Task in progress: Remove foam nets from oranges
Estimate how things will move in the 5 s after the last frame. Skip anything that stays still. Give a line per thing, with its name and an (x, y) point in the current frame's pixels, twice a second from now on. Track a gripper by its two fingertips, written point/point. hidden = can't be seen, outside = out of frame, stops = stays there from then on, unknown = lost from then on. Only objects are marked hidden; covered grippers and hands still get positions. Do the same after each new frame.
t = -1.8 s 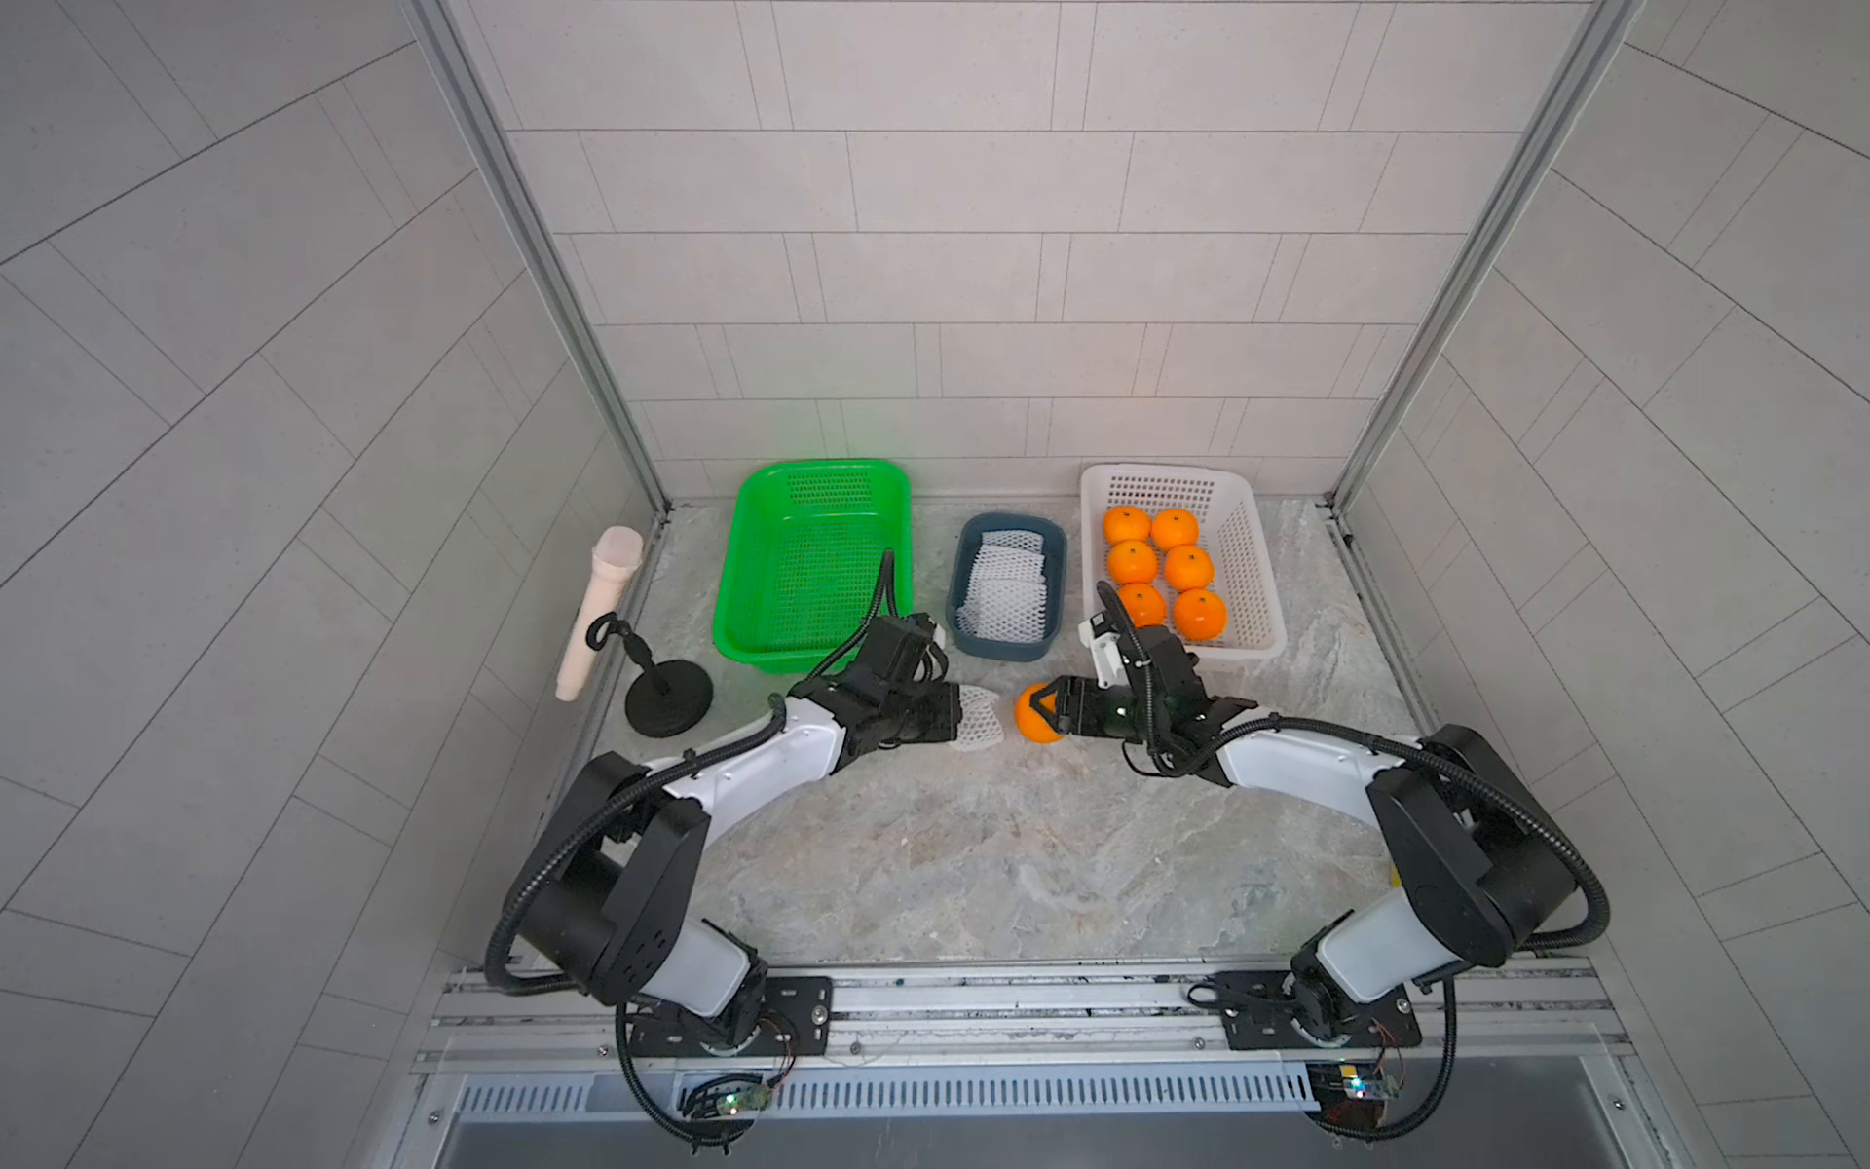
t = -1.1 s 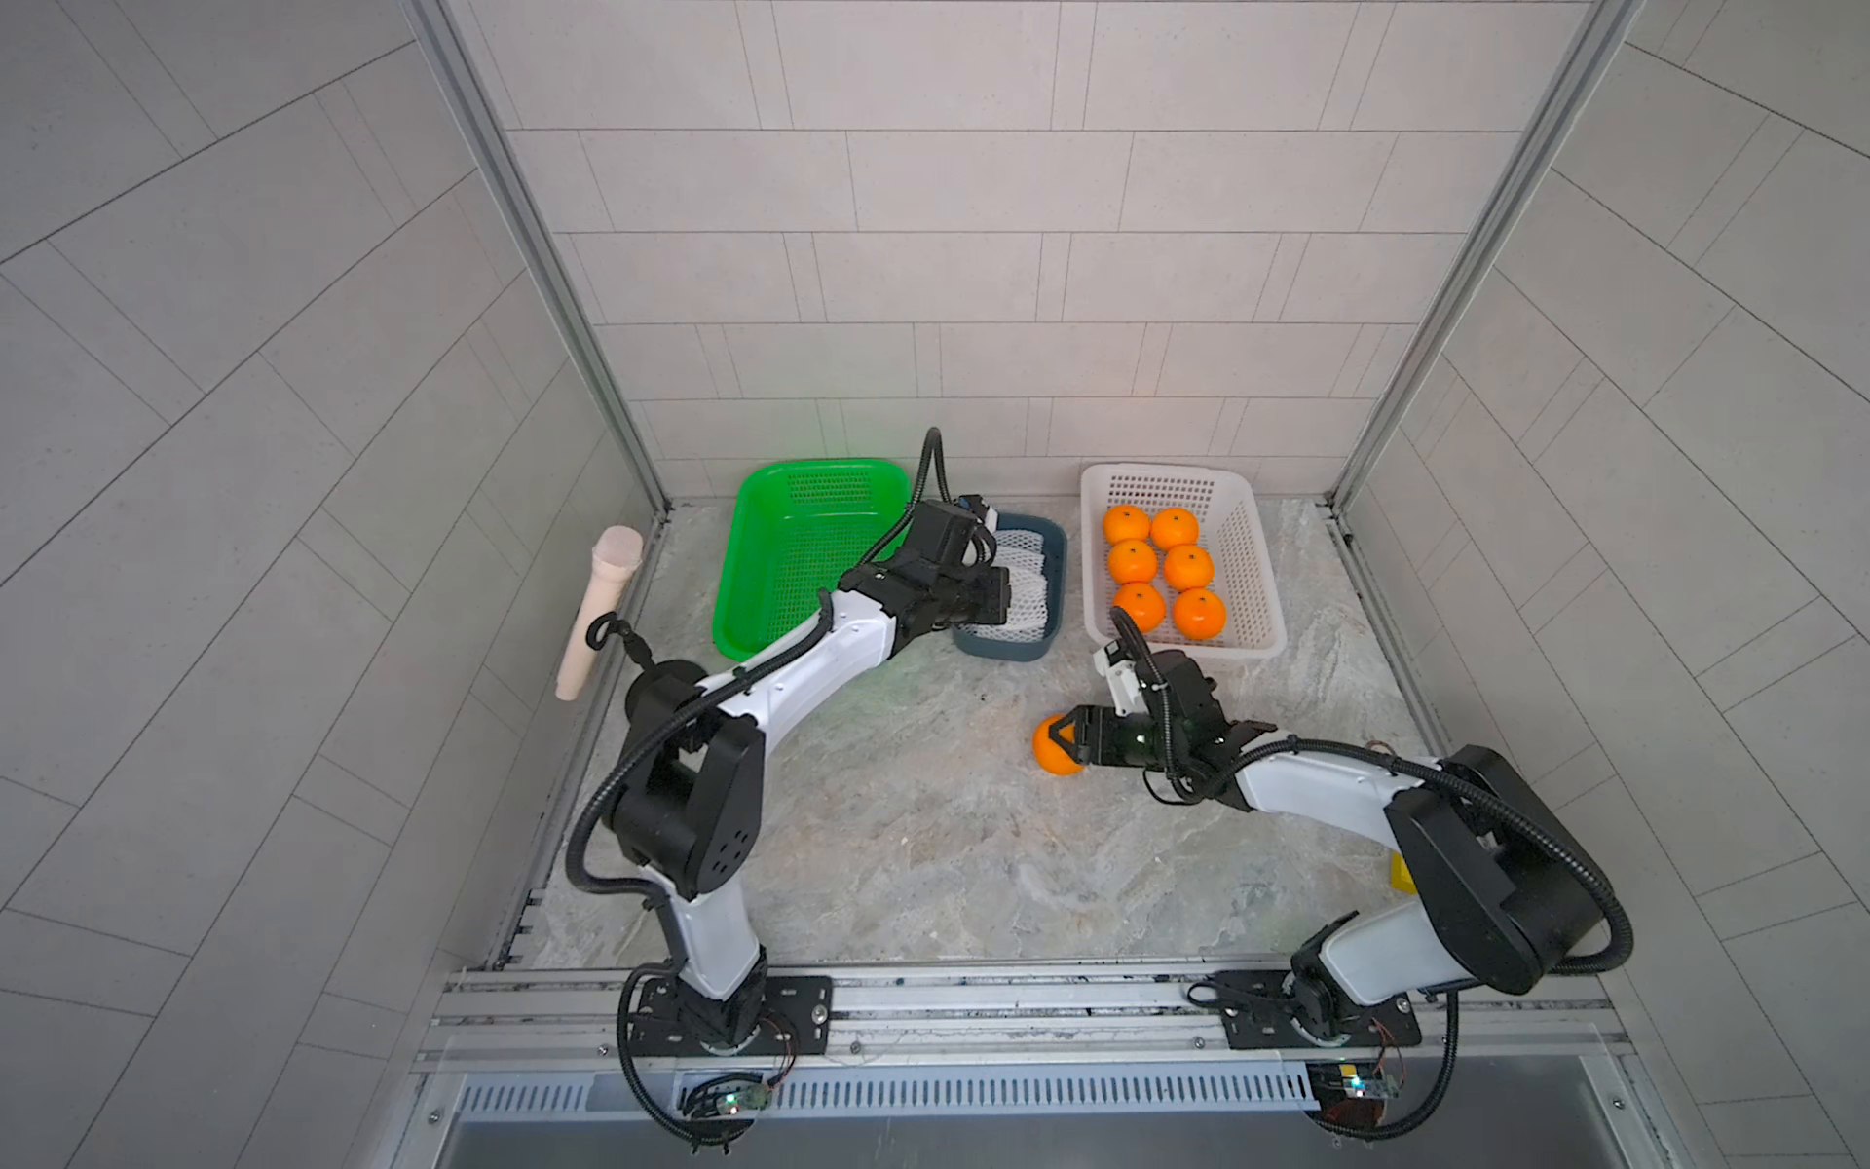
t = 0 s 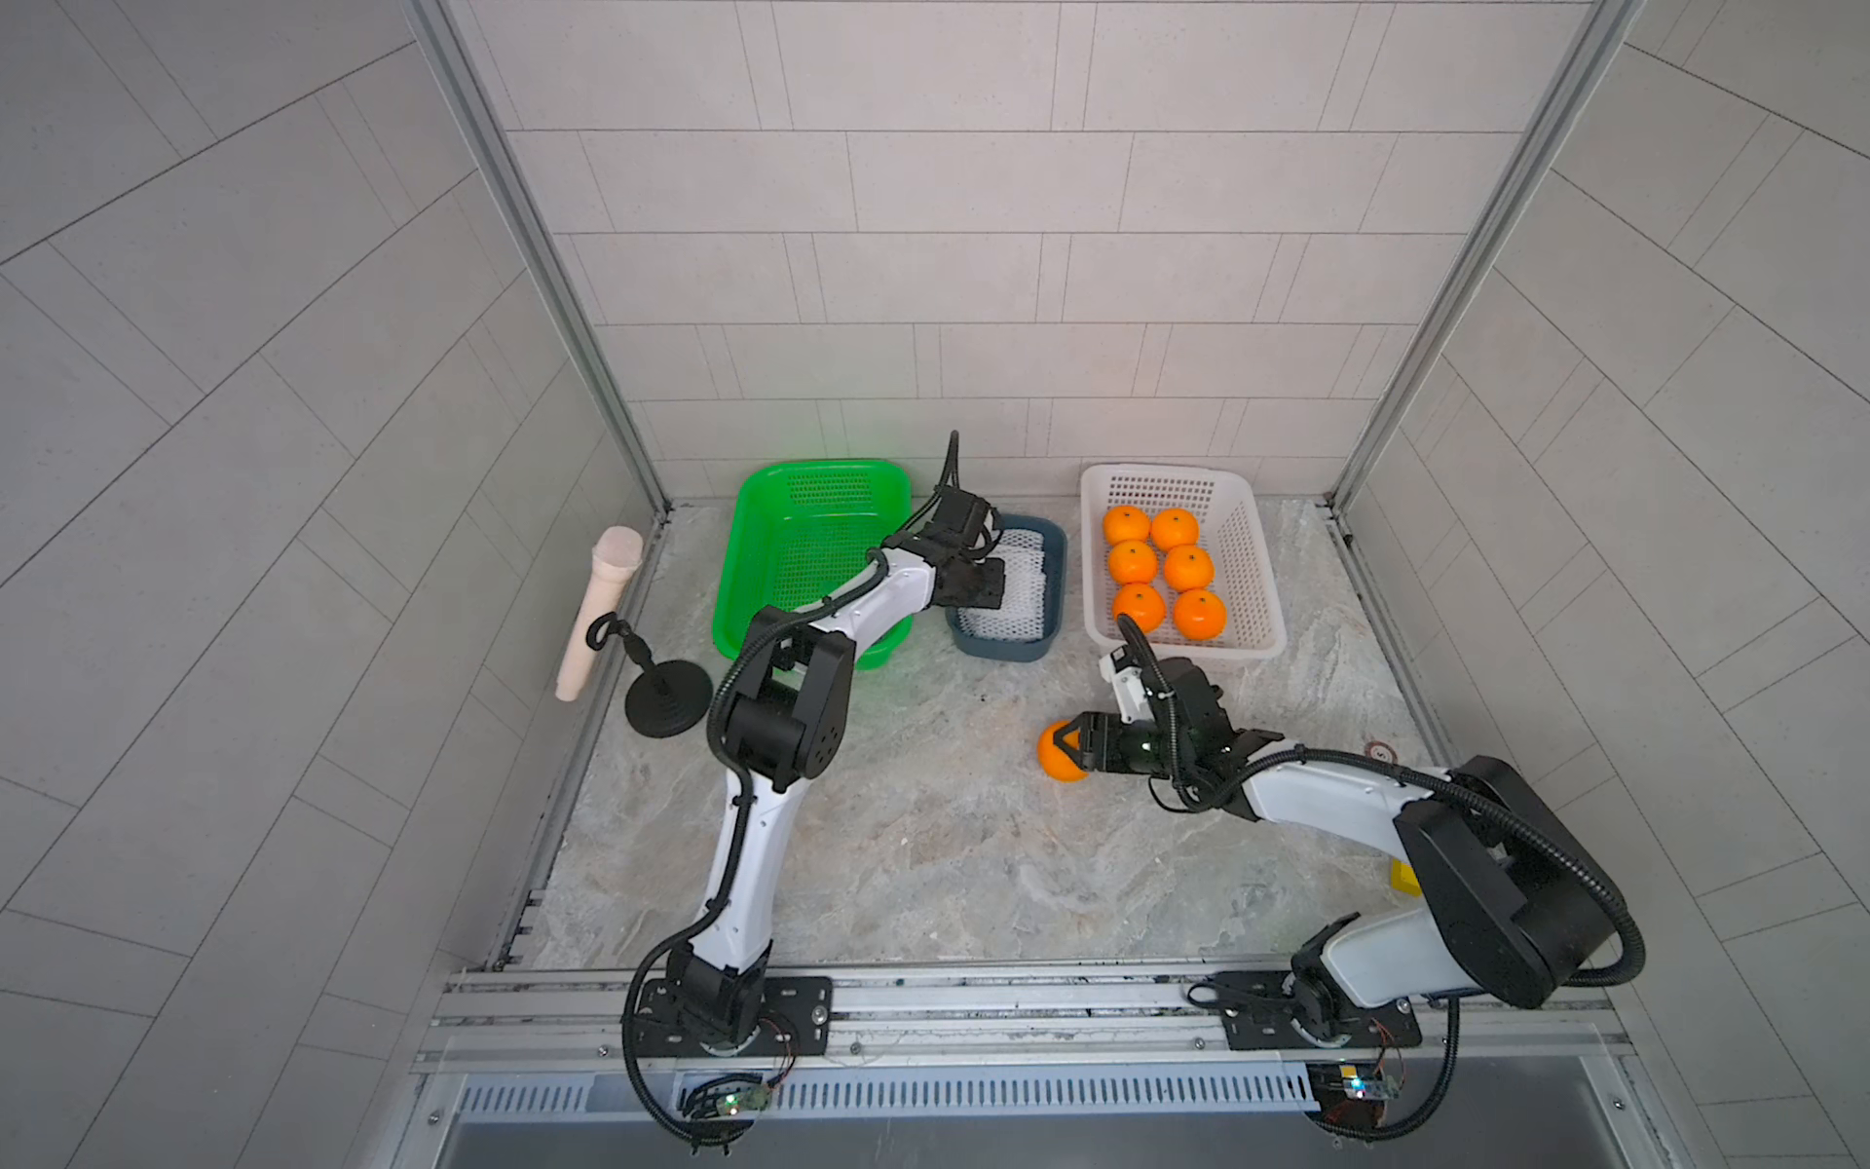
left gripper: (1005, 590)/(1005, 582) (1026, 596)/(1027, 587) (1035, 597)/(1038, 589) (1043, 603)/(1047, 594) (1044, 606)/(1050, 597) (1040, 598)/(1044, 589) (1036, 592)/(1039, 583) (1034, 590)/(1037, 582) (1027, 595)/(1035, 579) (1016, 589)/(1027, 562) (1017, 582)/(1028, 551)

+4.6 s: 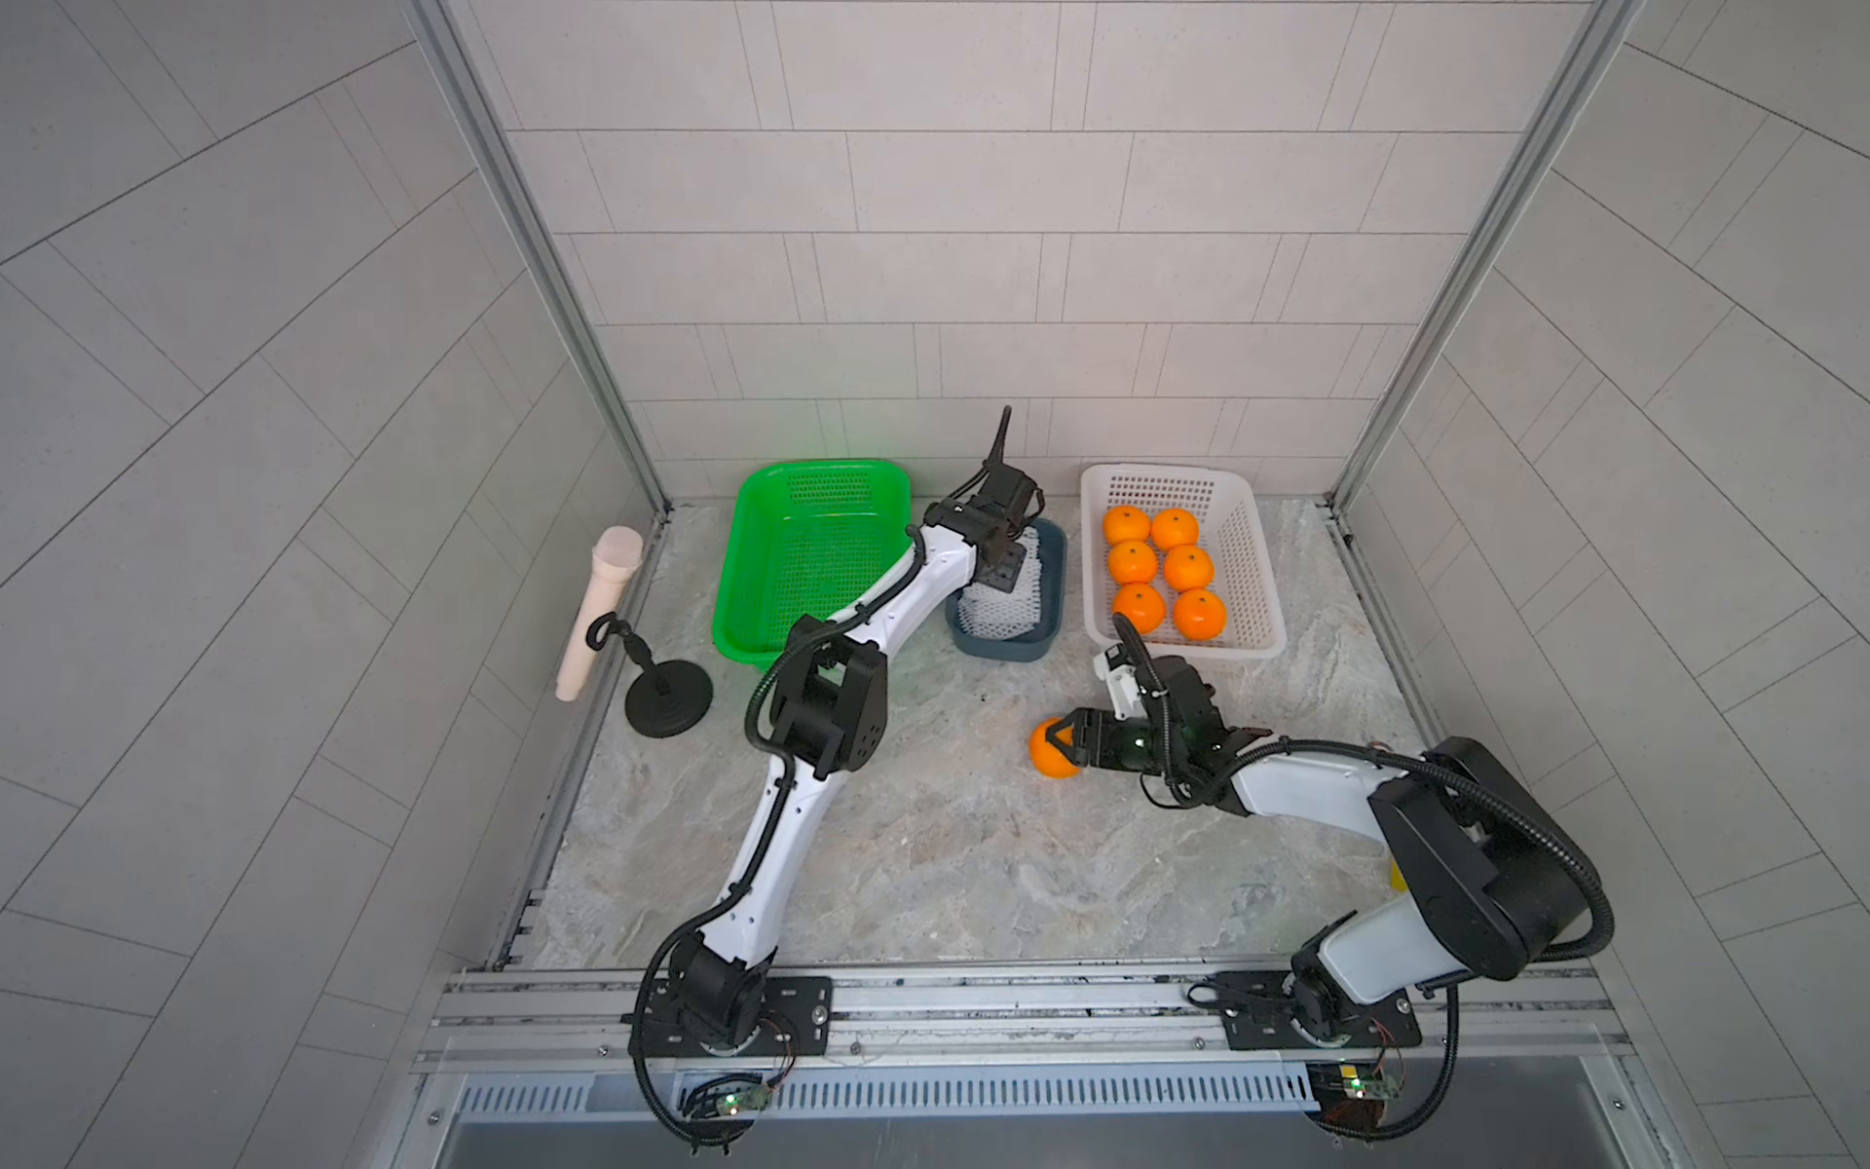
orange: (1055, 748) (1058, 750) (1061, 753) (1063, 754) (1065, 754) (1066, 754) (1069, 754) (1084, 741) (1118, 679) (1161, 588) (1166, 575)
left gripper: (1014, 587)/(1026, 558) (1017, 581)/(1029, 549) (1020, 574)/(1032, 541) (1023, 570)/(1034, 535) (1028, 588)/(1040, 557) (1032, 606)/(1046, 579) (1026, 614)/(1040, 584) (1019, 589)/(1034, 553) (985, 619)/(998, 577) (949, 665)/(957, 621) (944, 675)/(951, 629)
right gripper: (1063, 763)/(1046, 731) (1067, 765)/(1050, 733) (1070, 767)/(1055, 735) (1072, 769)/(1058, 736) (1074, 769)/(1059, 736) (1075, 769)/(1060, 736) (1078, 769)/(1063, 736) (1092, 756)/(1075, 724) (1124, 696)/(1110, 662) (1166, 602)/(1154, 570) (1170, 588)/(1156, 558)

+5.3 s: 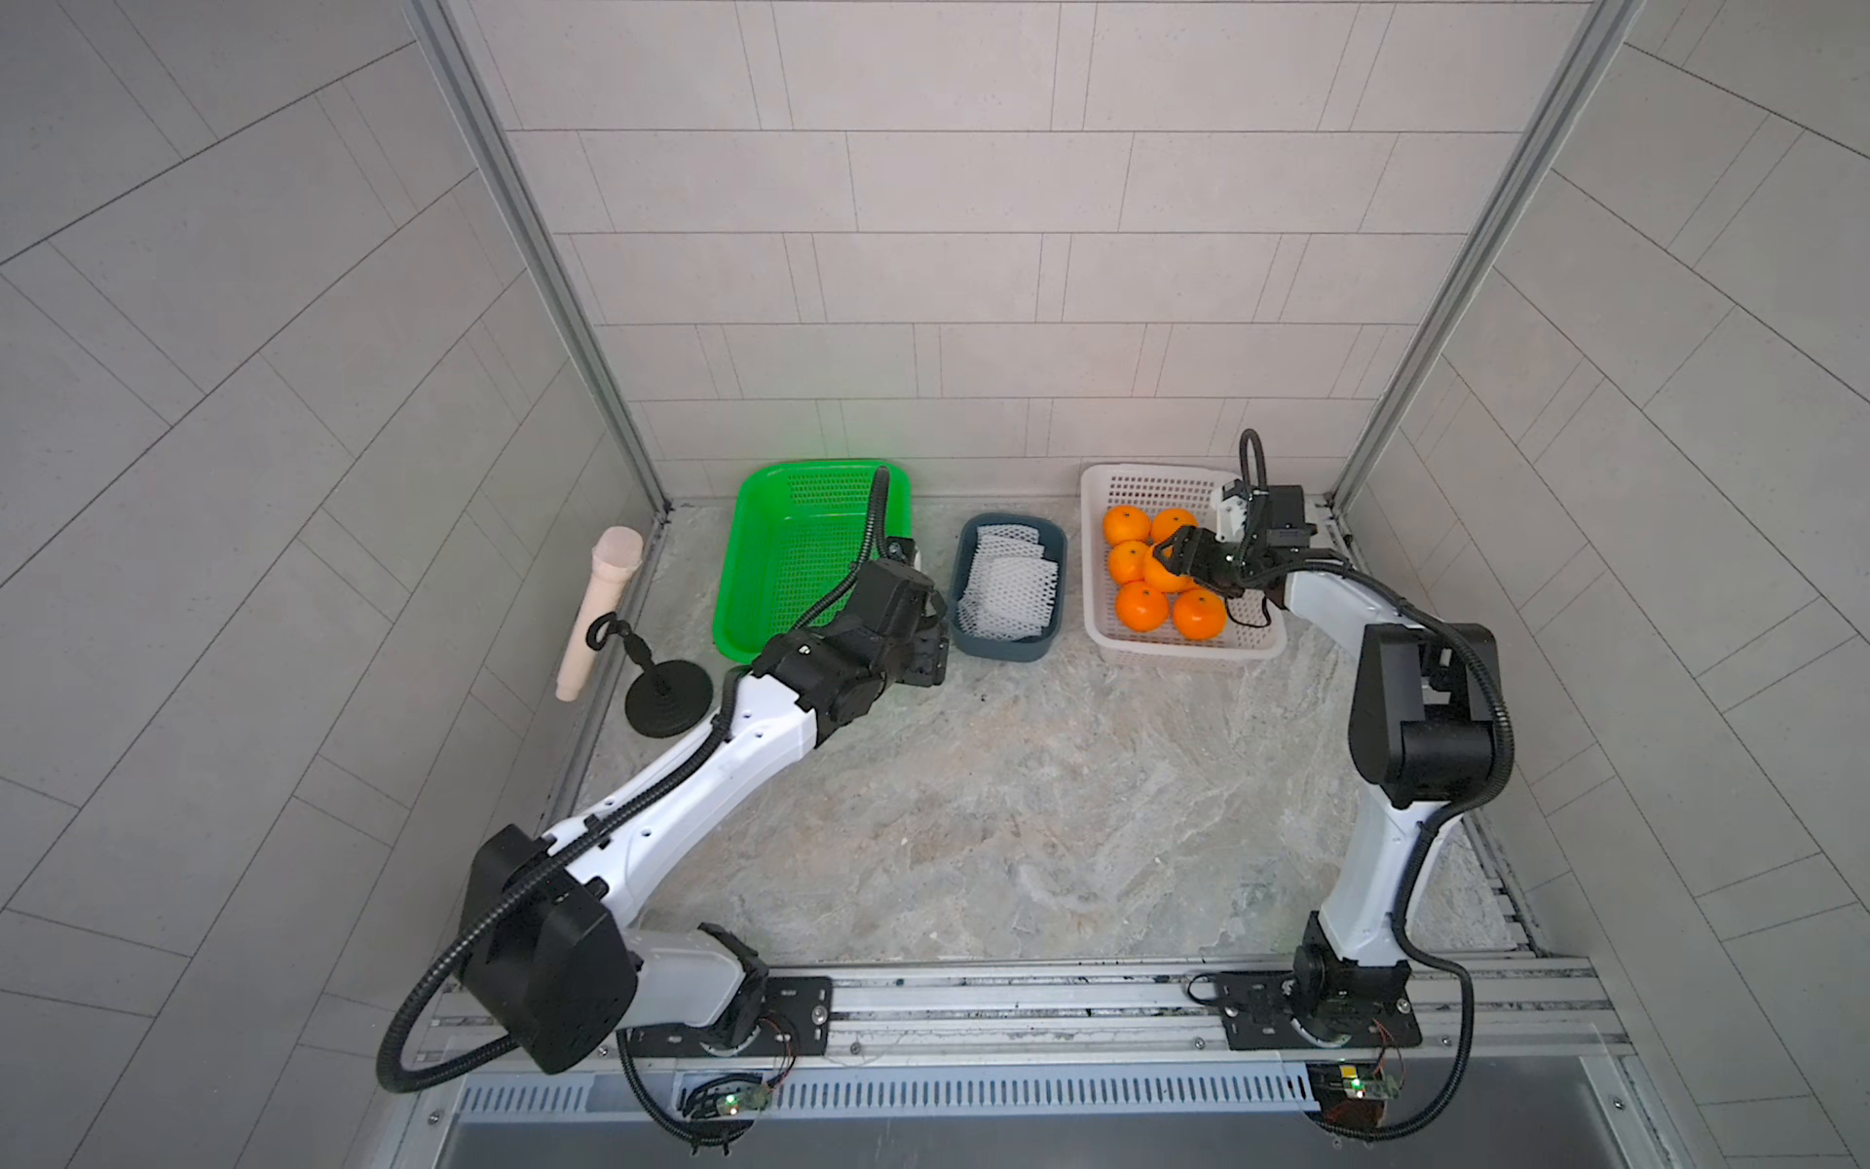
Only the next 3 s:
left gripper: (941, 681)/(947, 634) (938, 681)/(944, 634) (920, 679)/(926, 631) (883, 689)/(888, 640) (812, 727)/(811, 680) (811, 714)/(805, 665) (810, 700)/(799, 651)
right gripper: (1172, 579)/(1157, 549) (1175, 593)/(1163, 564) (1212, 624)/(1211, 584) (1247, 663)/(1257, 617) (1250, 706)/(1260, 662) (1226, 712)/(1231, 668) (1201, 718)/(1202, 674)

